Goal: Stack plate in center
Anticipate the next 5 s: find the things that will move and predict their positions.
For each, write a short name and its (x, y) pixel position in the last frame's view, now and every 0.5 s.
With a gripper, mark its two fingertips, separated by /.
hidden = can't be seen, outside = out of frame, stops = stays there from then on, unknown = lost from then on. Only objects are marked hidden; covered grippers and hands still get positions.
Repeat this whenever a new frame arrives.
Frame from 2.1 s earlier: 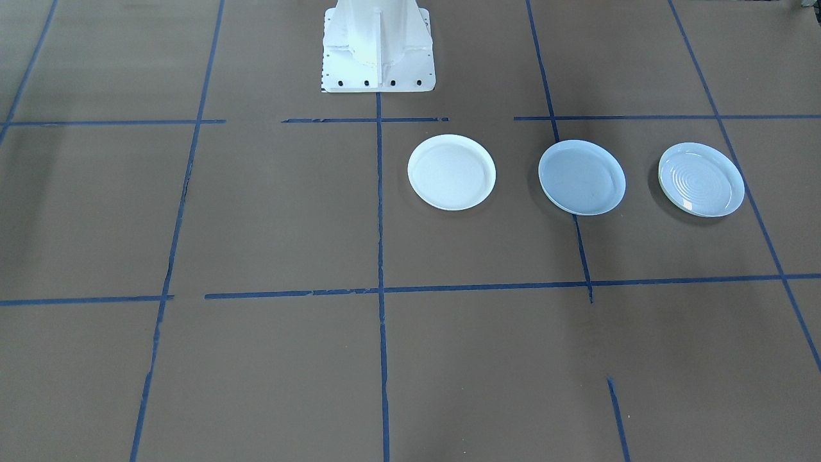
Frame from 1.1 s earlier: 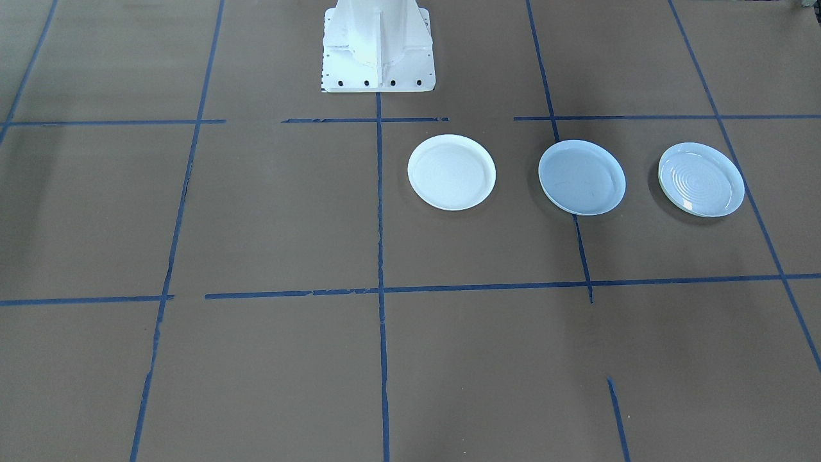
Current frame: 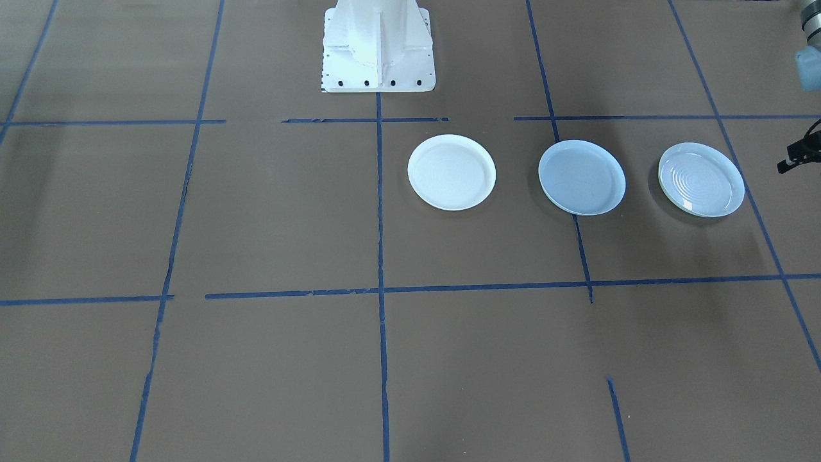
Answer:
light blue plate: (700, 180) (699, 180) (698, 180) (697, 180) (686, 178) (675, 176) (664, 173) (634, 172) (603, 170) (585, 172) (581, 176)
black gripper: (779, 167)/(789, 172) (762, 171)/(770, 176) (746, 176)/(751, 180) (729, 181)/(732, 183) (720, 176)/(722, 179) (710, 171)/(713, 174) (701, 166)/(704, 168) (671, 164)/(674, 167) (640, 163)/(642, 165) (618, 160)/(623, 163) (606, 155)/(618, 162)

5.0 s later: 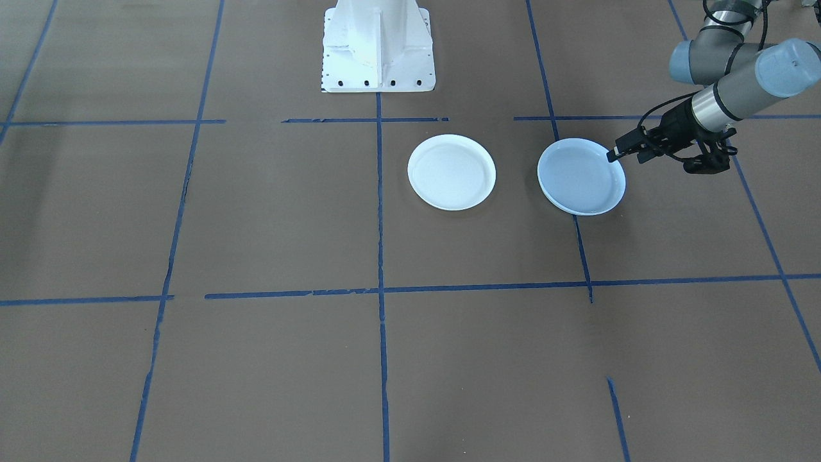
white plate: (452, 172) (452, 172) (452, 172) (452, 172) (452, 172) (452, 172) (452, 169) (452, 165) (453, 160) (509, 154) (551, 152)
black gripper: (609, 155)/(621, 162) (564, 157)/(575, 163) (519, 158)/(529, 164) (484, 159)/(493, 165) (478, 160)/(488, 165) (480, 159)/(485, 163) (483, 155)/(487, 158) (486, 150)/(489, 153) (489, 145)/(491, 148) (548, 142)/(551, 144) (592, 142)/(596, 145)

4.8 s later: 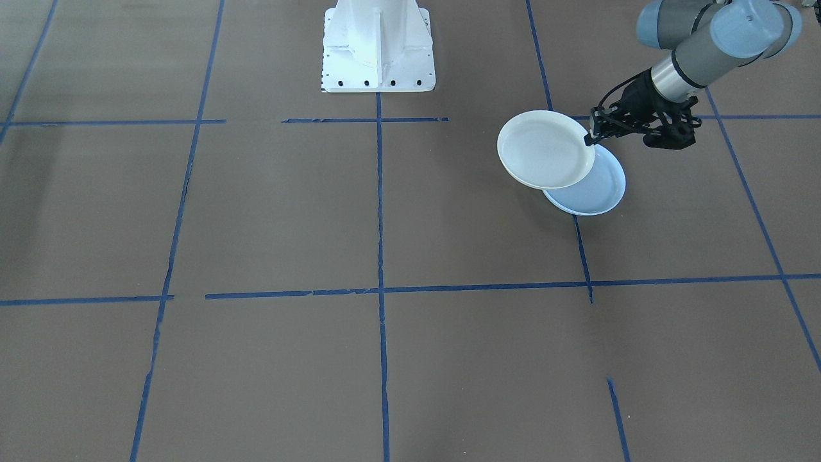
white plate: (545, 150) (562, 156) (579, 162) (586, 167) (582, 174) stops
black gripper: (586, 140)/(590, 142) (603, 147)/(606, 150) (619, 153)/(622, 157) (624, 156)/(629, 161) (618, 155)/(628, 162) (677, 157)/(687, 163) (747, 158)/(755, 164) (790, 159)/(798, 164) outside outside outside

